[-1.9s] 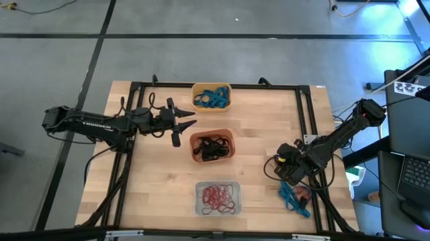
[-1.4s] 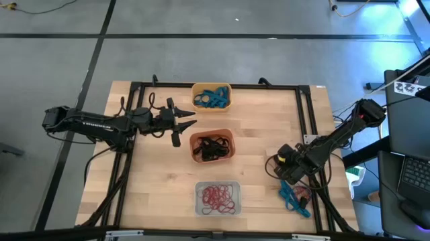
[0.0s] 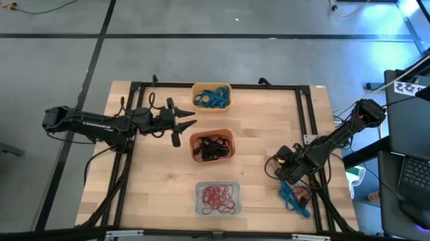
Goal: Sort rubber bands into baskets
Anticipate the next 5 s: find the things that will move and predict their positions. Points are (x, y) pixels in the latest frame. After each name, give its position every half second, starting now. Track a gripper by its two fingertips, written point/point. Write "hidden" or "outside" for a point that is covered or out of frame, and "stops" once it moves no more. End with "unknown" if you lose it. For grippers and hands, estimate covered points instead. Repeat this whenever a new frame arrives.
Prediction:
black rubber band: hidden (257, 152) (244, 148) (224, 146) (216, 145) stops
robot's right gripper: (279, 161)/(279, 161) (270, 156)/(271, 156) (248, 151)/(248, 150) (231, 147)/(231, 146) (223, 142)/(224, 141) (222, 147)/(226, 139) (238, 156)/(242, 147) (262, 167)/(267, 159) (273, 170)/(279, 164) (272, 170)/(278, 164) (272, 168)/(275, 165)

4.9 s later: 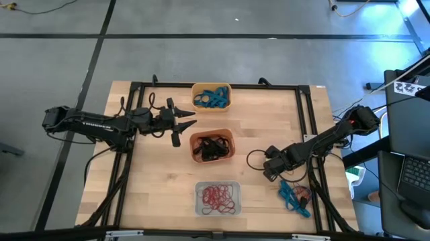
red rubber band: (279, 167) (279, 167) (271, 165) (256, 165) (240, 179) (227, 193) (223, 197) stops
robot's right gripper: (272, 169)/(276, 165) (274, 166)/(274, 166) (266, 163)/(266, 163) (250, 161)/(250, 161) (232, 172)/(232, 172) (227, 188)/(227, 188) (229, 197)/(228, 191) (245, 188)/(245, 180) (270, 181)/(272, 173) (291, 190)/(293, 182) (301, 193)/(302, 186)

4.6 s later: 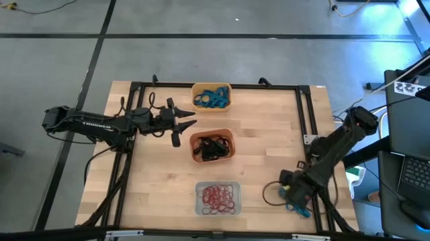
robot's left gripper: (196, 114)/(197, 121) (200, 122)/(201, 129) (209, 130)/(209, 137) (210, 134)/(210, 141) (210, 134)/(210, 141) (210, 133)/(210, 141) (210, 133)/(210, 141) (210, 133)/(210, 140) (211, 135)/(211, 142) (210, 141)/(210, 148) (210, 140)/(210, 148)
robot's right gripper: (294, 191)/(296, 184) (301, 193)/(303, 186) (300, 196)/(302, 189) (299, 194)/(300, 189) (304, 193)/(304, 192) (297, 185)/(297, 185) (279, 166)/(279, 165) (268, 152)/(268, 151) (265, 153)/(270, 147) (260, 153)/(265, 148) (260, 156)/(263, 153)

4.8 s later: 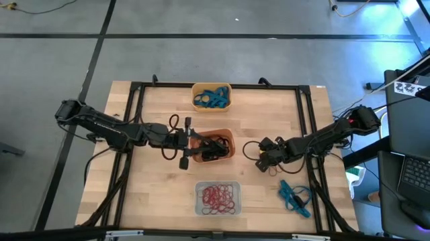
red rubber band: (273, 167) (262, 165) (251, 162) (238, 169) (232, 184) (229, 196) (223, 195) stops
robot's right gripper: (260, 156)/(263, 152) (261, 154)/(262, 154) (252, 154)/(252, 153) (236, 166)/(236, 165) (232, 179)/(232, 179) (231, 193)/(231, 192) (229, 193)/(227, 187) (243, 175)/(243, 166) (266, 160)/(269, 154) stops

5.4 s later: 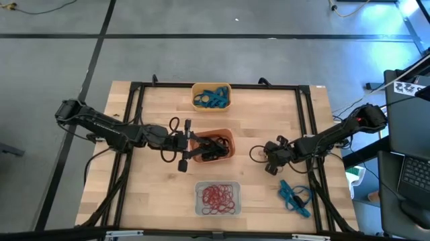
red rubber band: (272, 160) (264, 159) (252, 160) (242, 163) (236, 169) (232, 179) (229, 192) (228, 197) stops
robot's right gripper: (268, 155)/(268, 155) (261, 155)/(261, 155) (251, 157)/(251, 157) (243, 159)/(243, 159) (236, 163)/(236, 163) (236, 177)/(236, 177) (233, 190)/(233, 190) (231, 195)/(229, 188) (243, 189)/(242, 180) (276, 185)/(280, 179) (292, 200)/(298, 195)

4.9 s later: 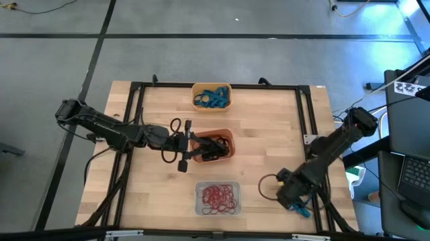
black rubber band: (299, 201) hidden hidden hidden hidden (240, 159) (227, 152) (216, 146) stops
robot's right gripper: (291, 198)/(296, 192) (296, 203)/(302, 198) (300, 201)/(303, 199) (301, 206)/(301, 205) (270, 192)/(270, 192) (240, 158)/(240, 158) (229, 143)/(229, 143) (226, 151)/(230, 144) (240, 166)/(243, 157) (265, 182)/(267, 173) (279, 189)/(285, 182)

